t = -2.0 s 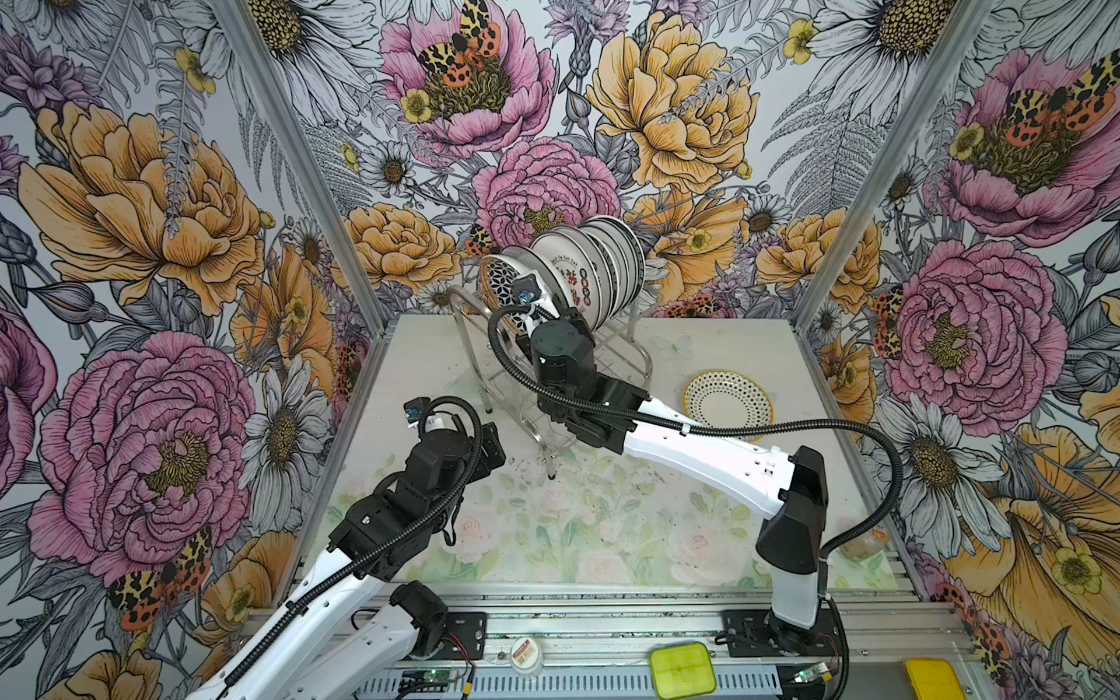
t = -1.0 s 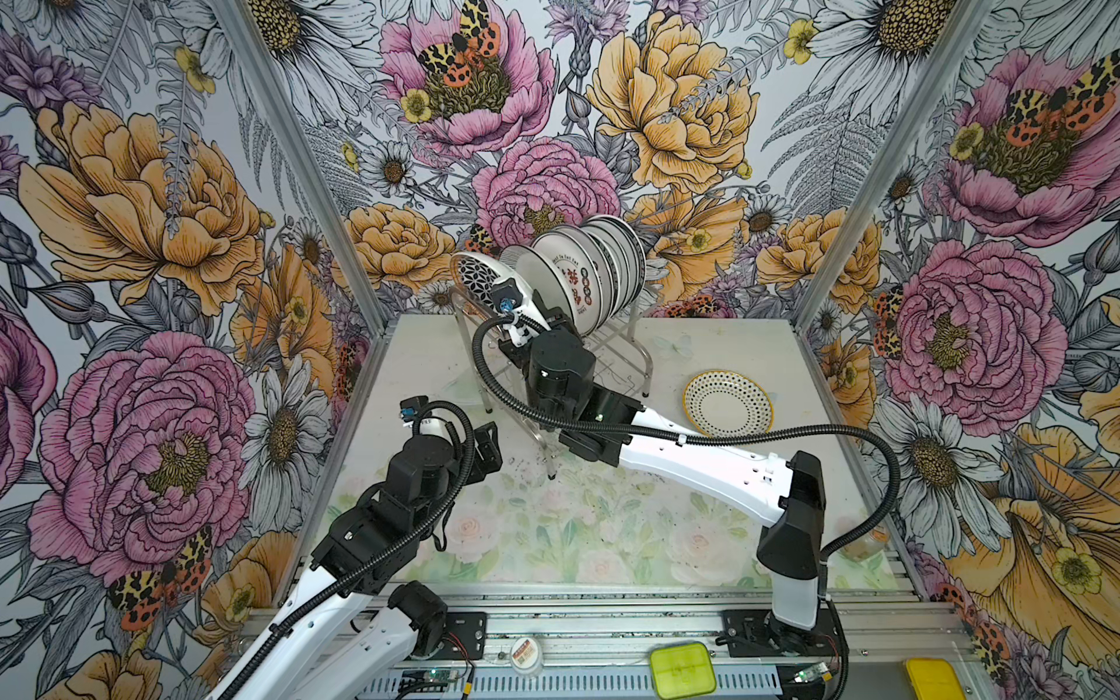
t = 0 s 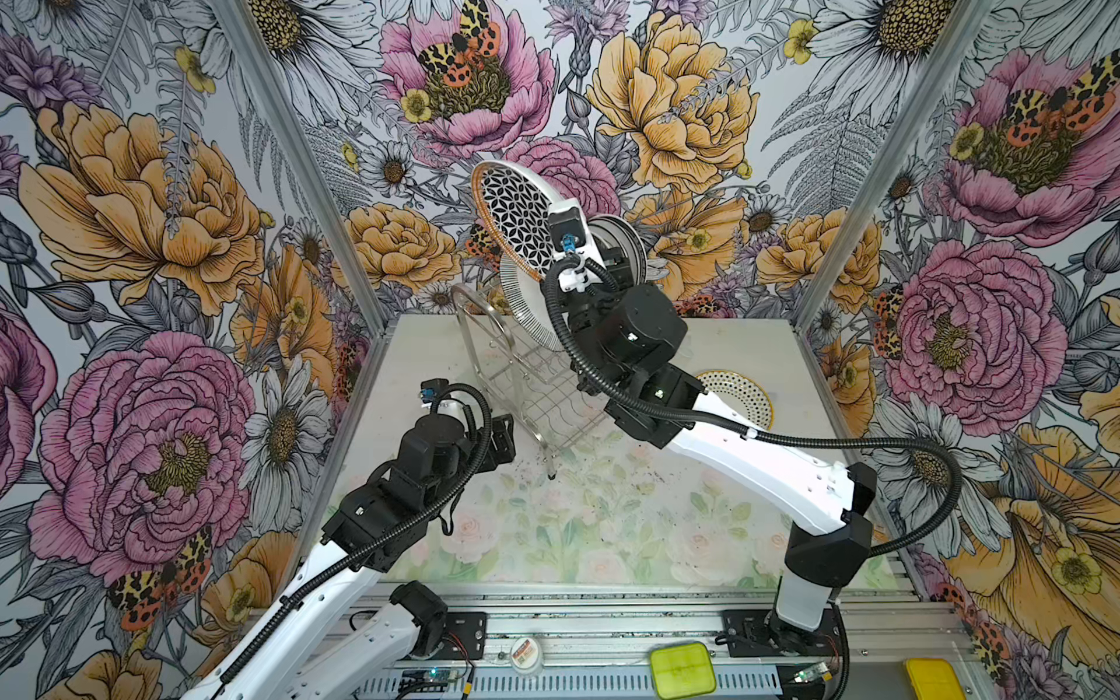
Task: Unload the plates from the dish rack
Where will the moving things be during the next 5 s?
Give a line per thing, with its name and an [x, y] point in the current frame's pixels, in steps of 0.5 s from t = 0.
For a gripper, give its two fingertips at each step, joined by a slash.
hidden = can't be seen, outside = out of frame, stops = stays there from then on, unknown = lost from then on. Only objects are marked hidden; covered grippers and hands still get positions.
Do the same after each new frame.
black geometric-pattern plate with orange rim: [523, 219] [694, 268] [767, 332] [735, 394] [707, 407] [683, 419] [672, 423] [676, 421] [684, 424] [694, 443] [711, 437]
left gripper: [511, 416]/[492, 418] [558, 427]/[541, 425] [600, 432]/[585, 429] [635, 434]/[621, 429] [638, 440]/[625, 431] [642, 442]/[630, 431] [643, 427]/[633, 417] [643, 417]/[636, 409] [649, 417]/[644, 411] [667, 428]/[663, 423] [687, 423]/[684, 417]
right gripper: [553, 264]/[562, 257] [739, 295]/[747, 298] [817, 350]/[824, 357] [779, 411]/[784, 420] [747, 422]/[752, 431] [720, 433]/[724, 442] [706, 437]/[709, 446] [704, 435]/[708, 444] [710, 431]/[713, 443] [745, 407]/[742, 426] [780, 384]/[772, 404]

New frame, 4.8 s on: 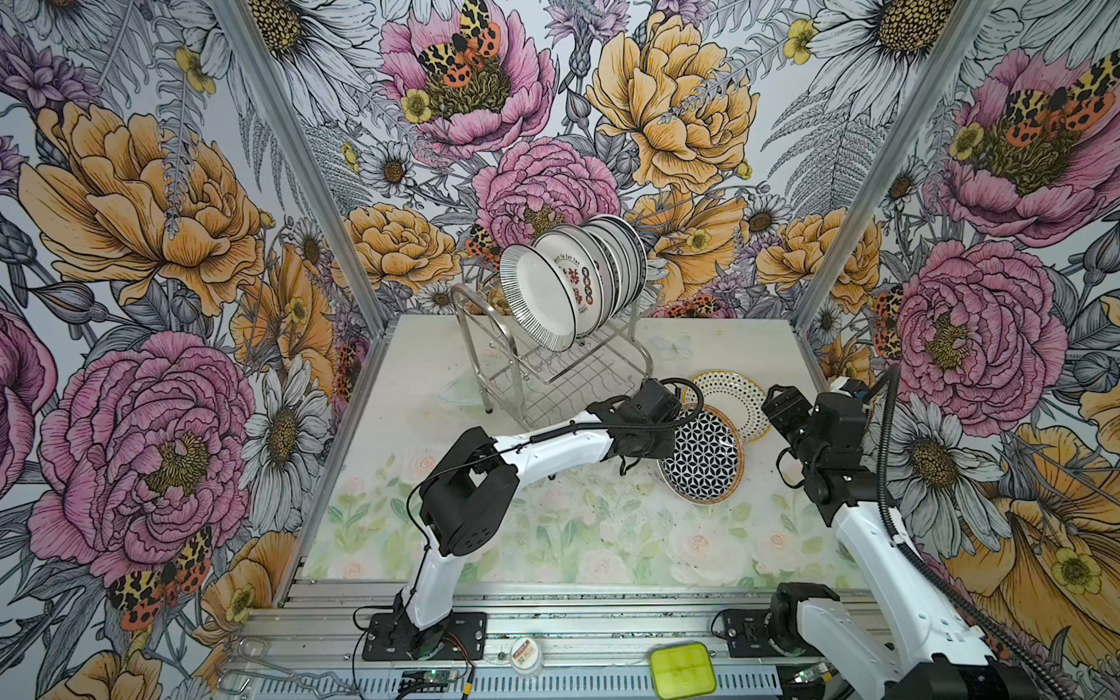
black geometric-pattern plate with orange rim: [700, 453] [725, 418] [724, 403] [718, 395] [719, 395] [722, 399] [728, 404] stops
left gripper: [677, 436]/[674, 430] [698, 408]/[695, 402] [700, 399]/[697, 393] [695, 394]/[691, 389] [695, 395]/[691, 390] [695, 397]/[691, 392] [696, 399]/[693, 390] [698, 401]/[693, 387] [691, 408]/[684, 390] [624, 422]/[612, 406] [557, 419]/[538, 413]
right gripper: [772, 389]/[765, 408] [789, 378]/[781, 399] [788, 376]/[781, 398] [788, 377]/[781, 399] [787, 378]/[780, 399] [784, 378]/[777, 399] [784, 378]/[777, 399] [782, 381]/[777, 404] [779, 356]/[777, 381] [708, 317]/[719, 355] [617, 315]/[639, 340]

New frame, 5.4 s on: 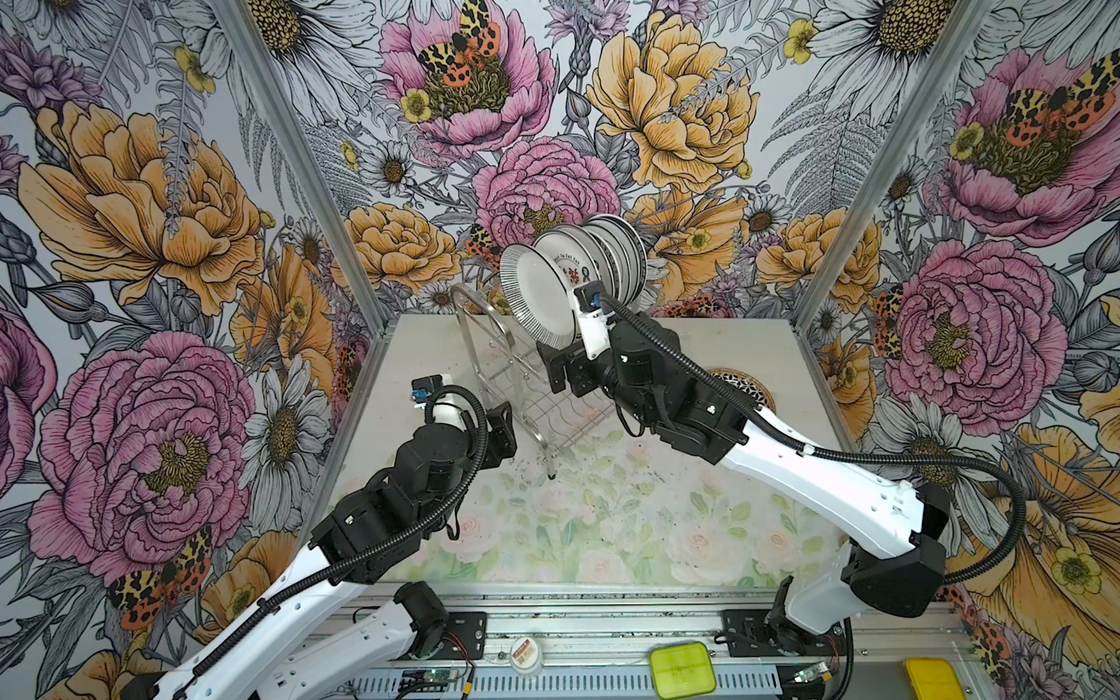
white plate with black-striped rim: [537, 297] [537, 297] [537, 298] [534, 299] [534, 299] [534, 297] [532, 294] [527, 291] [521, 280] [518, 259] [642, 247]
left gripper: [509, 404]/[487, 409] [488, 402]/[464, 413] [476, 401]/[451, 413] [469, 402]/[444, 415] [470, 402]/[445, 413] [472, 402]/[447, 412] [473, 403]/[448, 411] [477, 404]/[454, 410] [479, 403]/[457, 408] [469, 401]/[448, 408] [479, 402]/[457, 408]
right gripper: [537, 343]/[563, 336] [529, 327]/[551, 320] [530, 320]/[550, 313] [538, 317]/[553, 310] [541, 316]/[549, 311] [541, 314]/[549, 309] [539, 315]/[548, 309] [534, 318]/[543, 313] [532, 314]/[541, 309] [543, 297]/[551, 290] [689, 269]/[698, 271]

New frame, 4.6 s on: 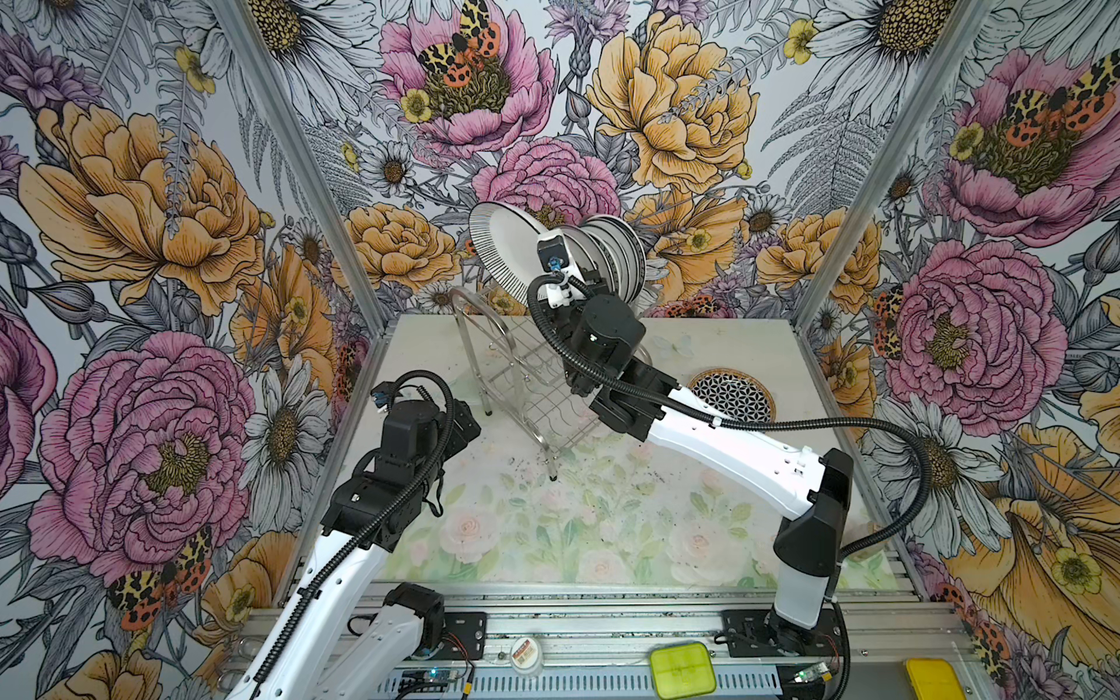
white plate with black-striped rim: [518, 256] [662, 246] [750, 328] [741, 387] [708, 418] [710, 416] [713, 414] [723, 416] [722, 415] [723, 413] [724, 406]
metal wire dish rack: [553, 359] [553, 359] [553, 359] [565, 354] [580, 348] stops
white plate with red characters: [565, 284] [565, 284] [565, 284] [579, 277] [595, 269] stops
white plate with dark rim: [581, 276] [581, 276] [581, 276] [593, 269] [607, 261] stops
white plate with dark rim: [597, 269] [597, 269] [597, 269] [606, 262] [617, 254] stops
left gripper: [467, 401]/[446, 408] [481, 402]/[459, 408] [532, 409]/[511, 413] [588, 408]/[568, 410] [631, 410]/[613, 408] [642, 431]/[627, 422] [653, 453]/[640, 436] [681, 442]/[670, 428] [695, 434]/[685, 422] [695, 426]/[686, 414] [690, 415]/[684, 408]
right gripper: [544, 294]/[553, 287] [712, 265]/[720, 269] [800, 345]/[807, 352] [785, 400]/[792, 408] [749, 425]/[754, 434] stops

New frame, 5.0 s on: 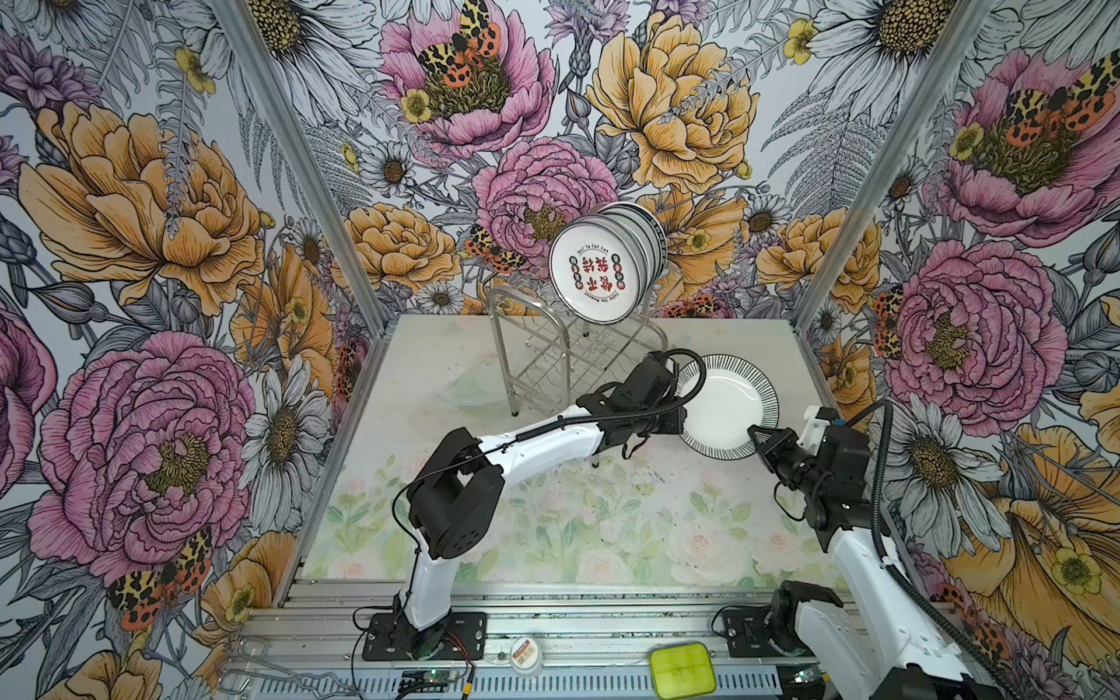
white plate with black-striped rim: [725, 406] [739, 413] [728, 431] [733, 414] [736, 395] stops
left gripper: [689, 415]/[684, 408] [702, 416]/[698, 409] [704, 422]/[700, 415] [709, 408]/[706, 401] [711, 394]/[707, 387] [707, 394]/[703, 387] [705, 394]/[702, 387] [705, 394]/[702, 387] [703, 399]/[698, 389] [702, 406]/[697, 392] [679, 413]/[674, 395]
right gripper: [749, 429]/[753, 437] [756, 423]/[761, 444] [800, 418]/[792, 436] [807, 421]/[799, 438] [802, 421]/[795, 439] [800, 418]/[793, 437] [797, 418]/[791, 437] [795, 418]/[789, 437] [795, 418]/[789, 437] [787, 420]/[786, 439] [753, 409]/[758, 432]

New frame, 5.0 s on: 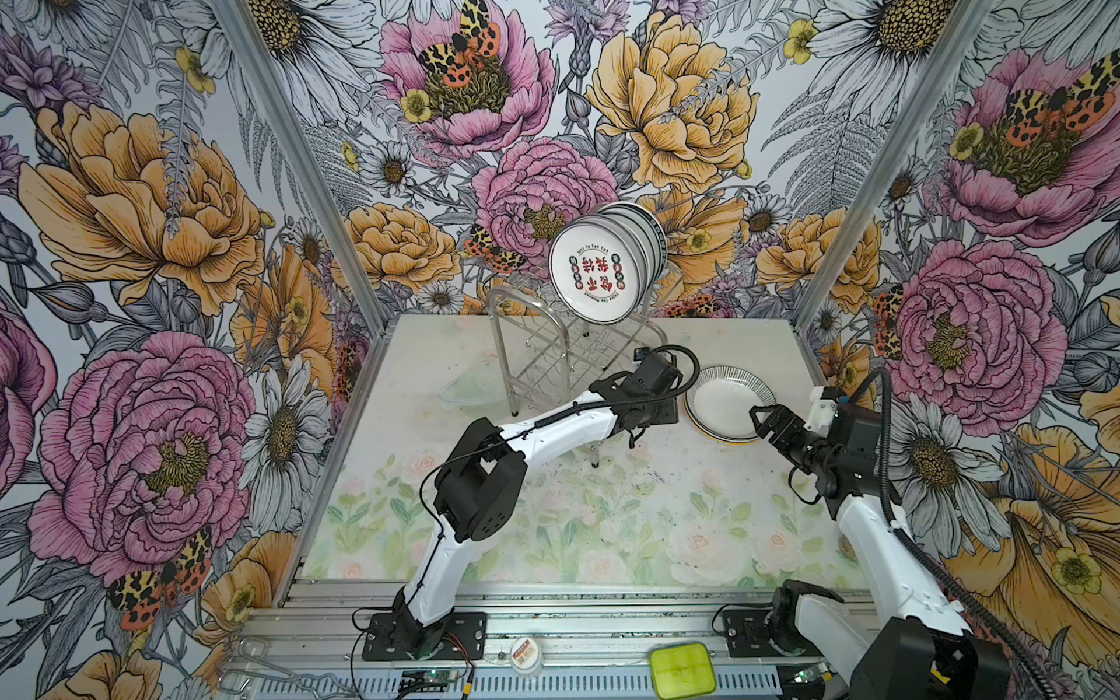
metal wire dish rack: [581, 348] [581, 348] [574, 346] [558, 341] [549, 336] stops
white plate with red characters: [595, 269] [595, 269] [586, 269] [563, 264] [551, 262] stops
white plate with dark rim: [607, 261] [607, 261] [600, 261] [581, 257] [570, 257] stops
white plate with dark rim: [618, 254] [618, 254] [613, 254] [599, 252] [589, 252] stops
white plate with dark rim: [627, 247] [627, 247] [623, 247] [613, 247] stops
left gripper: [679, 413]/[674, 395] [655, 443]/[649, 427] [637, 446]/[630, 430] [588, 446]/[579, 430] [560, 442]/[547, 429] [545, 441]/[531, 429] [519, 429]/[501, 425] [506, 430]/[488, 425] stops
right gripper: [753, 409]/[758, 432] [731, 408]/[740, 432] [719, 404]/[731, 430] [686, 373]/[697, 401] [625, 343]/[637, 378] [558, 317]/[571, 341] [537, 303]/[554, 306] [543, 287]/[561, 288] [545, 281]/[561, 281] [547, 274]/[559, 274] [542, 290]/[555, 287]

